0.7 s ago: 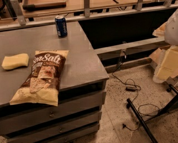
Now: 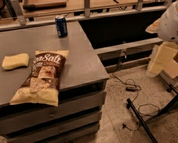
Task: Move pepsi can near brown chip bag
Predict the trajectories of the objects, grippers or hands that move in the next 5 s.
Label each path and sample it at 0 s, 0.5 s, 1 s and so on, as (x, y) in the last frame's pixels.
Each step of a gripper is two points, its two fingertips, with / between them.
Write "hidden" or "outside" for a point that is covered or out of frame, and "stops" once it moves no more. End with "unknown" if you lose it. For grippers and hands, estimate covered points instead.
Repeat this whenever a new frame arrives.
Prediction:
robot gripper: (151, 75)/(147, 30) (127, 62)/(124, 22) (104, 49)/(102, 15) (93, 39)/(99, 9) (82, 31)/(90, 7) (71, 25)/(80, 7) (62, 23)/(71, 8) (56, 21)/(65, 9) (55, 22)/(63, 11) (54, 24)/(59, 17) (55, 25)/(58, 18)

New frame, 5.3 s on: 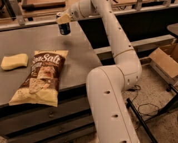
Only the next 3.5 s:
blue pepsi can: (63, 23) (57, 23) (54, 28) (52, 36) (50, 44) stops
robot gripper: (57, 21)/(60, 15) (51, 21)/(54, 14) (47, 27)/(51, 19) (45, 36)/(49, 27) (43, 44)/(47, 34) (42, 47)/(48, 32) (43, 50)/(50, 28) (43, 39)/(50, 11)

